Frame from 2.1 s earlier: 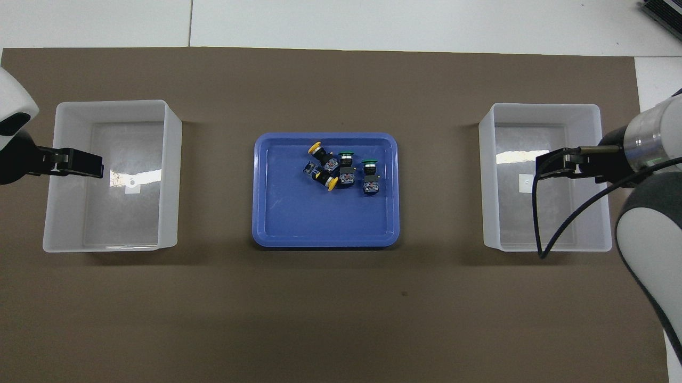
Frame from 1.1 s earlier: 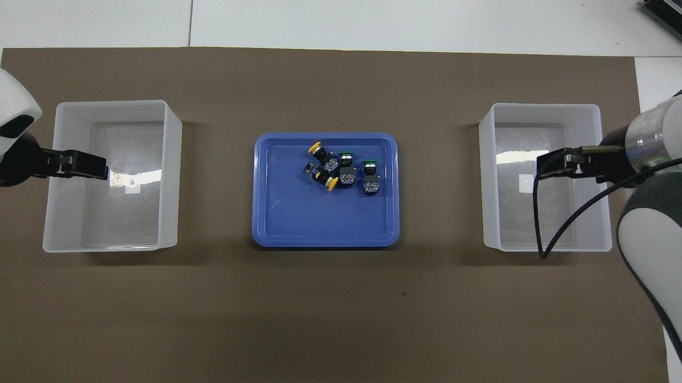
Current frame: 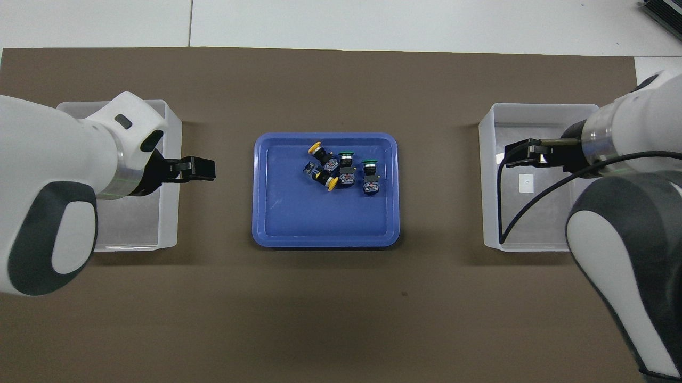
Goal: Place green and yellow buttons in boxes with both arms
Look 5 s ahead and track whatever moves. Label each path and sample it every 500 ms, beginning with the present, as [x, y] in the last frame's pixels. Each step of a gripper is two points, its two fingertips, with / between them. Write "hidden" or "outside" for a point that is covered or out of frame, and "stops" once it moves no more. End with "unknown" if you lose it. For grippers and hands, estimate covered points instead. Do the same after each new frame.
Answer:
yellow push button: [321, 176] [321, 176] [321, 176] [321, 176] [321, 176] [321, 176] [319, 175] [301, 167] [279, 154] [168, 138] [126, 146]
green push button: [370, 177] [370, 177] [370, 177] [370, 177] [370, 177] [370, 177] [370, 177] [370, 177] [373, 176] [441, 152] [512, 154]
robot's left gripper: [245, 162]/[201, 174] [276, 142]/[243, 169] [302, 158]/[281, 192] [320, 166]/[303, 199] [323, 163]/[310, 196] [329, 166]/[318, 191] [326, 170]/[320, 182] [307, 160]/[299, 171] [250, 134]/[240, 146] [169, 133]/[154, 140] [126, 144]/[111, 146]
robot's right gripper: [545, 163]/[494, 158] [511, 156]/[463, 152] [444, 157]/[400, 155] [425, 162]/[384, 162] [412, 174]/[373, 177] [397, 179]/[365, 183] [386, 177]/[363, 181] [385, 181]/[363, 185] [383, 178]/[368, 180] [446, 164]/[428, 164] [524, 169]/[505, 169]

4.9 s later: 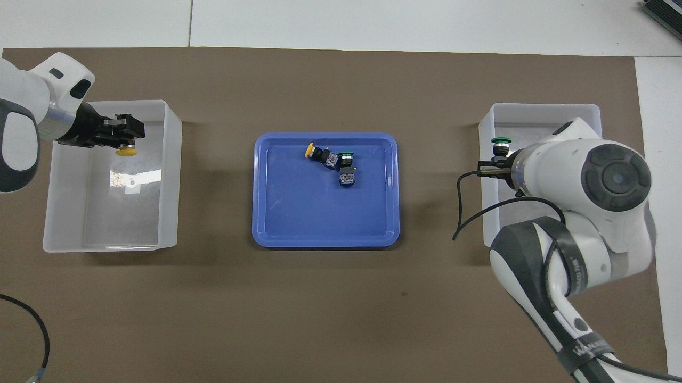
yellow push button: [125, 139] [130, 162] [146, 166] [147, 166] hidden [147, 166] stops
green push button: [501, 154] [542, 152] [542, 149] [538, 142] [535, 138] stops
green push button: [346, 169] [346, 169] [346, 169] [346, 169] [346, 169] [346, 169] [346, 169] [346, 169] [346, 169] [357, 166] [362, 165]
robot's left gripper: [134, 139]/[118, 142] [127, 162]/[111, 164] [130, 147]/[93, 150] [186, 138]/[153, 149] [256, 136]/[229, 155] [299, 139]/[278, 157] [309, 140]/[290, 157] [320, 146]/[301, 162] [317, 146]/[306, 155] [309, 154]/[308, 155] [309, 154]/[308, 155]
robot's right gripper: [508, 168]/[488, 167] [550, 167]/[532, 167] [554, 159]/[537, 160] [546, 147]/[530, 149] [547, 144]/[527, 147] [568, 130]/[527, 136] [551, 138]/[504, 146] [510, 148]/[465, 160] [445, 159]/[403, 167] [405, 166]/[365, 169] [399, 169]/[360, 168]

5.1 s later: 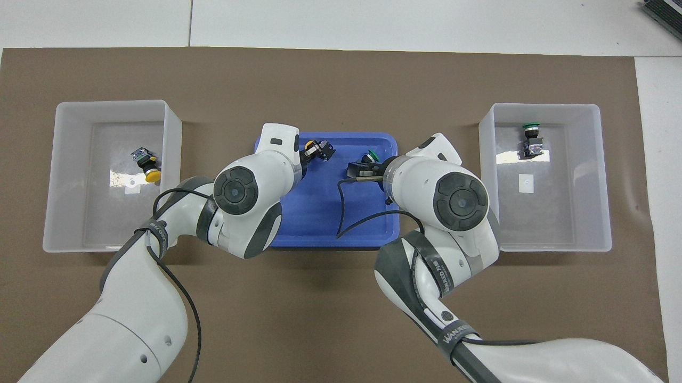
yellow push button: [320, 148] [305, 132] [283, 117] [161, 110] [119, 115] [108, 134] [103, 151] stops
green push button: [362, 165] [362, 165] [362, 165] hidden hidden hidden [448, 179] [493, 179] [522, 172] [517, 165] [524, 158]
robot's left gripper: [308, 154]/[308, 154] [292, 139]/[292, 139] [232, 121]/[232, 122] [139, 115]/[139, 116] [84, 122]/[84, 122] [71, 126]/[48, 128] [85, 124]/[42, 126] [97, 130]/[51, 130] [79, 145]/[25, 144] [107, 162]/[46, 157] [124, 163]/[63, 162]
robot's right gripper: [399, 170]/[360, 166] [389, 174]/[353, 160] [373, 175]/[341, 155] [373, 182]/[344, 162] [369, 178]/[356, 170] [411, 188]/[394, 181] [487, 193]/[468, 189] [531, 190]/[512, 190] [527, 176]/[510, 177] [534, 167]/[518, 167] [533, 159]/[517, 160]

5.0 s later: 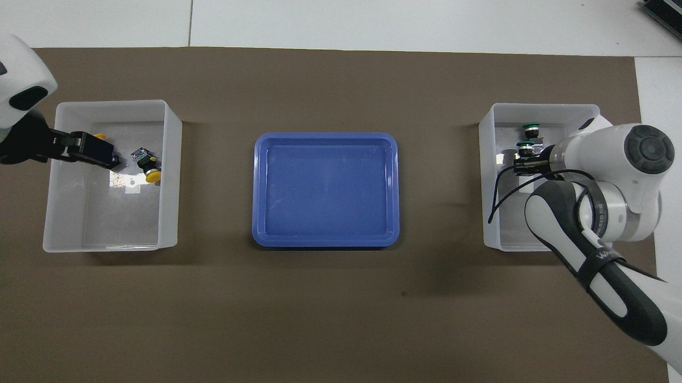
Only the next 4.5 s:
green push button: [524, 157] [525, 150] [523, 146] stops
robot's left gripper: [124, 163]/[63, 162] [93, 160]/[30, 159] [94, 159]/[31, 158] [107, 153]/[48, 152] [110, 154]/[52, 154] stops
robot's right gripper: [532, 159]/[517, 160] [532, 153]/[517, 156] [531, 150]/[516, 154] [535, 144]/[517, 149] [559, 136]/[521, 142] [603, 139]/[557, 144] [634, 154]/[578, 155] [618, 173]/[560, 174] [614, 169]/[557, 170] [620, 175]/[562, 175]

